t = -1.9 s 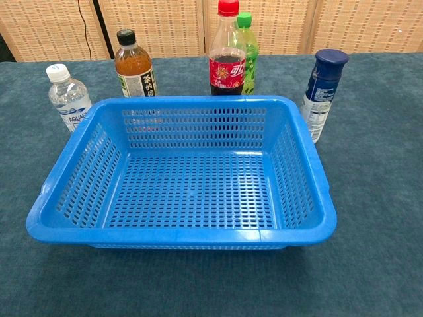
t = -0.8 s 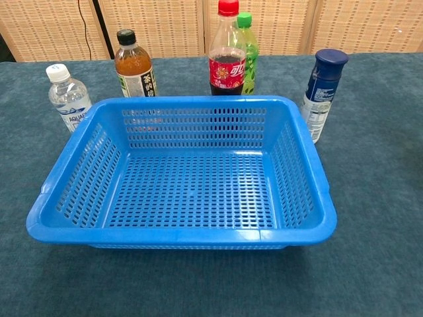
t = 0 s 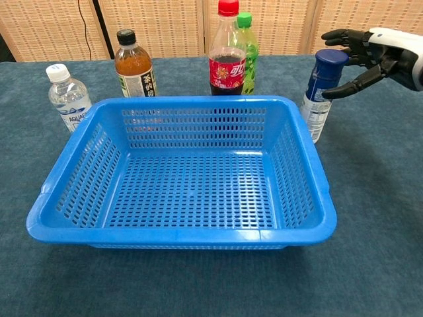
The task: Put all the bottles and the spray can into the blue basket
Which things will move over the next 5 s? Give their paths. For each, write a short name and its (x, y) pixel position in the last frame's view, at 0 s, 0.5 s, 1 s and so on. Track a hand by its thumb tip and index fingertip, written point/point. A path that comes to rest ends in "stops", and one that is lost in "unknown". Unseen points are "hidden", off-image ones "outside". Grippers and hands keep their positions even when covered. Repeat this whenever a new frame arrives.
blue and white spray can: (321, 96) (321, 94) (324, 60) (315, 31) (291, 110) (290, 166) (283, 182) (282, 186) stops
right robot hand: (323, 95)/(322, 37) (314, 87)/(329, 50) (320, 62)/(338, 23) outside (287, 106)/(278, 50) (292, 164)/(273, 102) (320, 131)/(281, 26) (330, 76)/(317, 6) (322, 70)/(316, 12) (292, 78)/(290, 26) (260, 82)/(262, 36)

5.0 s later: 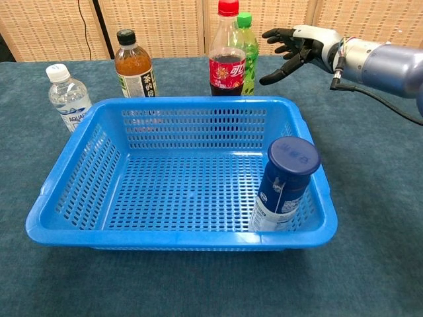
green tea bottle: (243, 61) (242, 61) (235, 68) (251, 34) (246, 21) (248, 85) (265, 116) (247, 118) stops
brown tea bottle with black cap: (137, 83) (137, 83) (137, 83) (110, 87) (94, 105) (89, 113) stops
cola bottle with red label: (227, 70) (225, 70) (198, 71) (184, 94) (182, 99) stops
left robot hand: outside outside outside outside outside outside outside outside outside (38, 120)/(38, 54) (59, 114)/(60, 69)
right robot hand: (260, 82)/(262, 36) (242, 75)/(250, 35) (229, 69)/(237, 45) (249, 23)/(256, 9) outside (249, 104)/(254, 50) (299, 118)/(274, 63) (380, 85)/(344, 0) outside outside outside

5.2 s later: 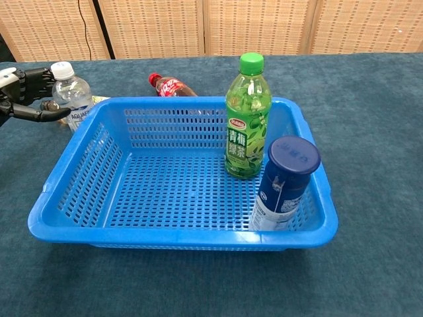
clear Aquafina water bottle: (77, 108) (67, 83) (60, 43) (133, 72) (170, 141) (151, 207) stops
brown tea bottle with black cap: (89, 112) (89, 111) (89, 111) (89, 111) (89, 111) (89, 111) (89, 111) (89, 111) (89, 110) (88, 78) (114, 44)
left robot hand: (69, 111)/(71, 77) (56, 84)/(60, 49) (33, 36)/(43, 4) (104, 69)/(120, 24) (141, 111)/(161, 31) (103, 109)/(133, 4) (5, 96)/(36, 20) (49, 127)/(77, 72) (77, 129)/(100, 87) (90, 95)/(104, 58) (110, 70)/(128, 15)

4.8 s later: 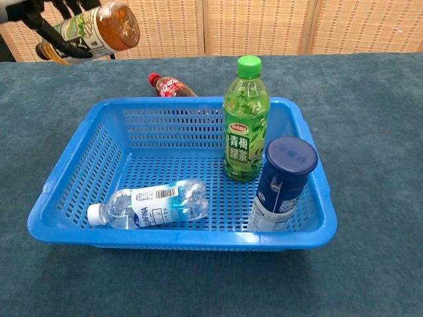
green tea bottle: (245, 121) (247, 120) (259, 116) (260, 118) stops
clear Aquafina water bottle: (152, 206) (152, 207) (151, 213) (150, 217) stops
brown tea bottle with black cap: (89, 34) (143, 67) (166, 132) (174, 162) (169, 177) (167, 186) stops
cola bottle with red label: (183, 98) (183, 98) (183, 98) (183, 98) (183, 98) (183, 98) (183, 99) (183, 100) (179, 73) (183, 18) (157, 67)
left robot hand: (91, 55)/(99, 5) (129, 93)/(162, 32) (130, 139)/(184, 69) (107, 110)/(160, 33) (104, 76)/(152, 10) (135, 87)/(186, 36) (153, 104)/(208, 65) (159, 110)/(206, 83) (164, 83)/(189, 60) (163, 32)/(188, 11) (128, 76)/(176, 45)

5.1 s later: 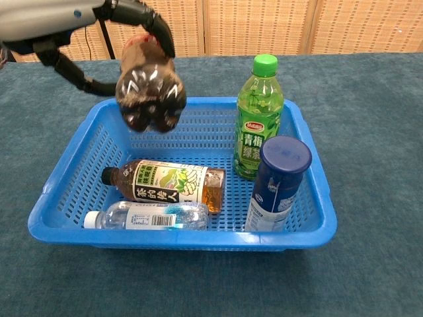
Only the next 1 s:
brown tea bottle with black cap: (167, 186) (168, 180) (172, 156)
cola bottle with red label: (150, 83) (157, 140) (154, 167)
left robot hand: (119, 90)/(172, 56) (120, 150)/(196, 81) (87, 105)/(109, 17)

